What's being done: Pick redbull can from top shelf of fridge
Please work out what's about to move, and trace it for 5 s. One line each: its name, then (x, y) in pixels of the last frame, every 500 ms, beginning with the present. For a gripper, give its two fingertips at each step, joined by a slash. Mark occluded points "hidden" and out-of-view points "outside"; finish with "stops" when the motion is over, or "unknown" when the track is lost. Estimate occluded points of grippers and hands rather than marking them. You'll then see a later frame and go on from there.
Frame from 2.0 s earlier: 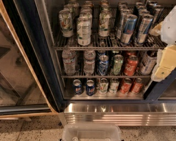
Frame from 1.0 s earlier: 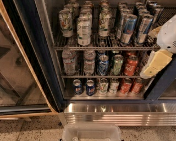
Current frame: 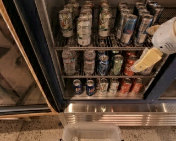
robot gripper with yellow fingers: (132, 69)/(146, 30) (124, 66)/(145, 30) (118, 61)/(143, 28) (117, 59)/(141, 26) (114, 58)/(139, 26) (111, 56)/(136, 28) (111, 51)/(131, 31) (109, 55)/(140, 28) (110, 55)/(145, 29) (109, 52)/(142, 28) (108, 49)/(138, 26)

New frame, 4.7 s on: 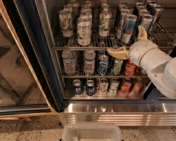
blue and silver Red Bull can: (128, 30) (128, 30) (128, 30) (128, 30) (128, 30) (127, 30) (127, 30) (126, 31) (119, 34) (112, 38) (109, 38)
robot gripper with yellow fingers: (107, 50)/(139, 26) (108, 48)/(137, 26) (109, 45)/(138, 25) (109, 43)/(139, 23) (108, 43)/(136, 23) (106, 43)/(135, 23) (107, 43)/(135, 24) (107, 43)/(136, 25) (108, 42)/(135, 26) (109, 40)/(135, 26) (108, 42)/(136, 26)

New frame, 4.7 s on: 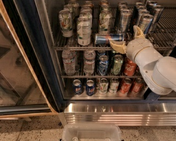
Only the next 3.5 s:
blue and silver Red Bull can: (144, 30) (145, 30) (146, 29) (149, 30) (153, 34) (157, 37) (159, 39) (159, 39)
robot gripper with yellow fingers: (109, 40)/(135, 26) (108, 42)/(137, 25) (106, 45)/(139, 24) (104, 47)/(139, 24) (102, 49)/(136, 24) (101, 50)/(132, 24) (100, 51)/(131, 24) (104, 51)/(139, 24)

